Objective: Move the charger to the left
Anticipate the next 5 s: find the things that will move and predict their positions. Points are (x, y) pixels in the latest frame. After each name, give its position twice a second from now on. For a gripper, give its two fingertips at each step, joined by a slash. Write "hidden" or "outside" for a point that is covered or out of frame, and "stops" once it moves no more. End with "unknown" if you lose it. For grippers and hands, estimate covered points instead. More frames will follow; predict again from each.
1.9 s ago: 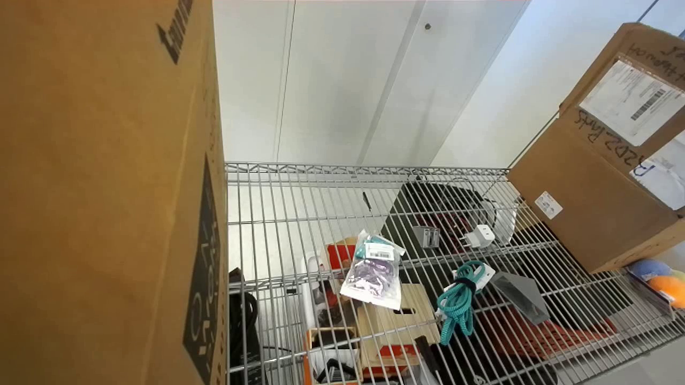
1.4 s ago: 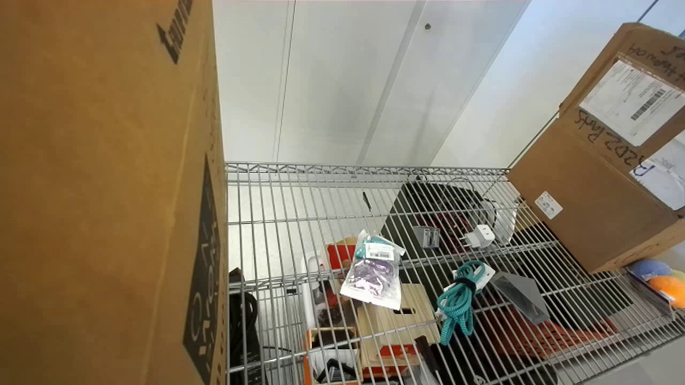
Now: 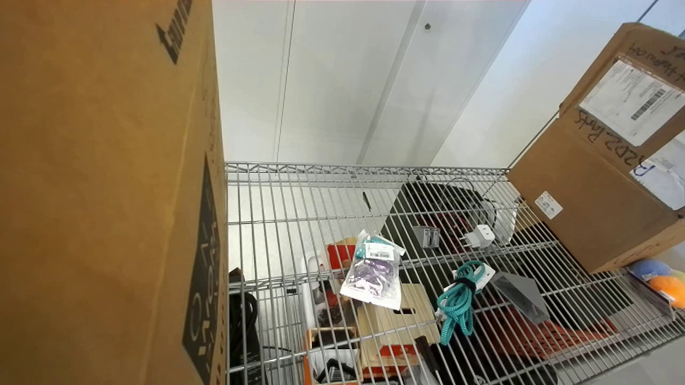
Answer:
gripper: outside outside (664, 131)/(661, 158) (663, 132)/(660, 159) (620, 142)/(611, 164) (540, 178)/(518, 186) (526, 190)/(501, 195) (525, 200)/(496, 202) (506, 246)/(461, 232) (504, 284)/(452, 255) (495, 300)/(445, 268)

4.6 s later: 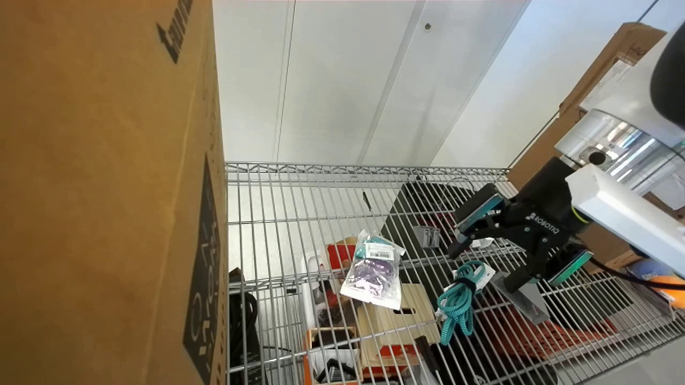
coiled teal charger cord: (460, 298) (460, 298) (460, 298) (460, 298) (460, 299) (458, 299) (453, 292) (460, 279) (479, 250) (490, 231) (455, 252)
gripper: (504, 287)/(452, 257) (495, 304)/(446, 271) (504, 316)/(457, 280) (511, 313)/(467, 278) (492, 296)/(451, 267) (469, 304)/(433, 276) (451, 299)/(436, 286) (452, 280)/(442, 272) (475, 251)/(464, 246) (487, 234)/(476, 231) (450, 254)/(439, 252)

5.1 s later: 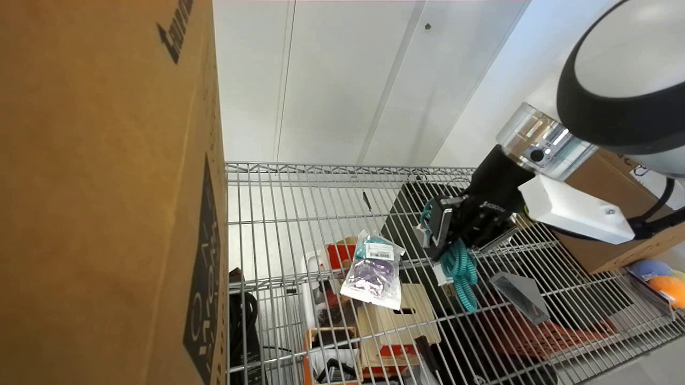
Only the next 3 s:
coiled teal charger cord: (449, 256) (396, 295) (385, 306) (374, 321) (369, 329) stops
gripper: (444, 259)/(432, 257) (392, 296)/(379, 296) (377, 315)/(364, 316) (383, 307)/(353, 310) (397, 284)/(346, 286) (425, 251)/(372, 244) (472, 255)/(418, 242)

